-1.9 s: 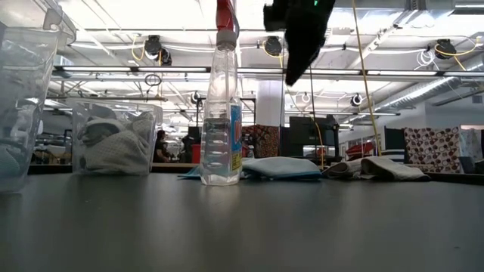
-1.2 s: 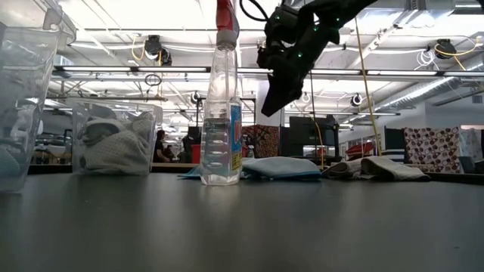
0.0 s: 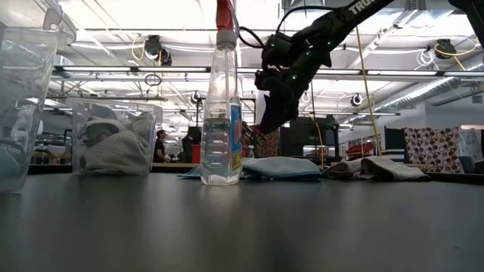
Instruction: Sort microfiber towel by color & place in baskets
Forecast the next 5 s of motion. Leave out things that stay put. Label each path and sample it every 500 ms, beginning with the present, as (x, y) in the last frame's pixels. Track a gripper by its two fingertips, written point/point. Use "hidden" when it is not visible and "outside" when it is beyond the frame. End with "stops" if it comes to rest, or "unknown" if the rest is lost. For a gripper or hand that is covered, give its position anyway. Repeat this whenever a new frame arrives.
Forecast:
robot's left gripper: outside outside (170, 3)/outside (166, 8)/outside (165, 9)/outside (161, 13)/(174, 2) (160, 15)/(172, 7) (153, 42)/(162, 38) (156, 52)/(163, 48) (162, 50)/(170, 45) (167, 48)/(175, 41)
robot's right gripper: (259, 128)/(263, 131) (268, 133)/(273, 139) (280, 125)/(277, 135) (293, 130)/(287, 139) (313, 173)/(305, 180) (306, 152)/(298, 160) (282, 114)/(277, 124) (246, 91)/(247, 105) (237, 120)/(246, 129) (238, 142)/(248, 149) (233, 173)/(245, 174)

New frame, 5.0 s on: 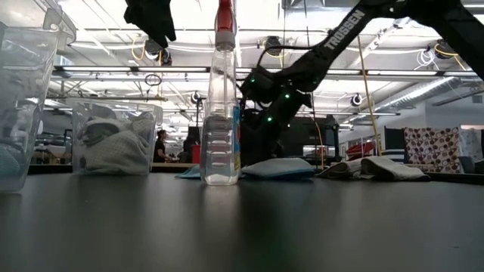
blue microfiber towel: (252, 169) (248, 166) (256, 158) (264, 150) (271, 133) (273, 87) (287, 66) (294, 59) (296, 44) (306, 15) (333, 1)
robot's left gripper: (167, 48)/(175, 41) (166, 48)/(174, 41) (170, 46)/(179, 38) (171, 46)/(181, 37) (183, 40)/(194, 29) (187, 37)/(199, 25) (185, 38)/(198, 26) (184, 39)/(198, 27) (184, 40)/(198, 28) (199, 32)/(211, 20) (220, 7)/outside
robot's right gripper: (233, 173)/(245, 174) (240, 183)/(244, 183) (253, 186)/(254, 186) (266, 167)/(266, 167) (264, 125)/(264, 125) (274, 68)/(274, 69) (292, 51)/(291, 53) (297, 46)/(296, 47) (299, 31)/(298, 33) outside outside

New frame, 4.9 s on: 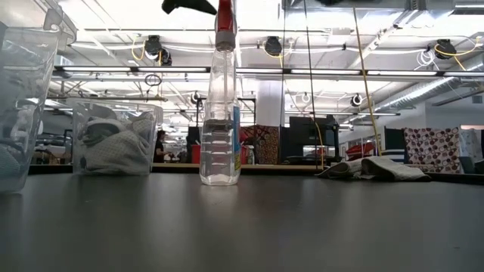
blue microfiber towel: (333, 1) hidden hidden hidden hidden hidden hidden hidden hidden (17, 19) (12, 49)
robot's left gripper: (216, 13)/outside outside outside outside outside outside outside outside outside outside outside

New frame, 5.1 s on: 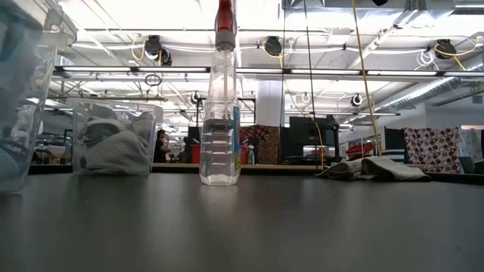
gray microfiber towel: (374, 169) (374, 169) (374, 169) (374, 169) (374, 169) (374, 169) (374, 169) (374, 169) (374, 169) (374, 170) (366, 163)
robot's right gripper: outside outside outside outside/(348, 5) (345, 20)/(343, 33) (338, 52)/(341, 61) (341, 96)/(347, 102) (357, 132)/(367, 136) (364, 145)/(377, 147) (359, 164)/(380, 166) (367, 174)/(379, 173)

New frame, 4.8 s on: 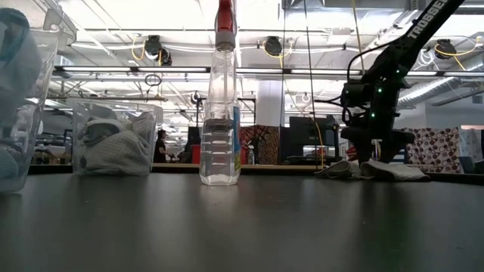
gray microfiber towel: (374, 170) (356, 152) (338, 134) (322, 92) (313, 39) (304, 24) (296, 9) (260, 6) (201, 16) (144, 43) (132, 80)
robot's left gripper: outside outside outside outside (272, 2)/outside outside outside outside outside (160, 28)/(161, 28) (142, 82)/(143, 82)
robot's right gripper: (361, 170)/(380, 170) (370, 174)/(372, 174) (342, 146)/(342, 146) (316, 49)/(316, 49) outside outside outside outside outside outside outside

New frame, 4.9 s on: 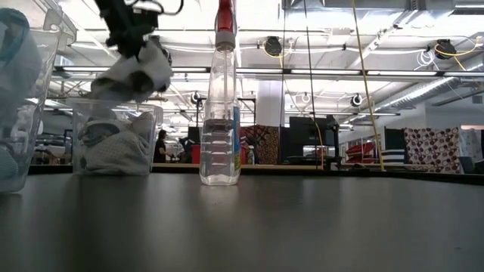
gray microfiber towel: (134, 76) (125, 97) (117, 119) stops
robot's left gripper: (145, 71)/(146, 71) (123, 114)/(124, 114) (118, 137)/(119, 137) (121, 134)/(124, 134) (123, 110)/(129, 110) (137, 78)/(143, 74) outside outside outside (71, 44)/(74, 30) (82, 60)/(86, 47)
robot's right gripper: outside outside outside outside outside outside outside outside (359, 8)/(353, 29) (367, 59)/(366, 76) (367, 95)/(369, 112)

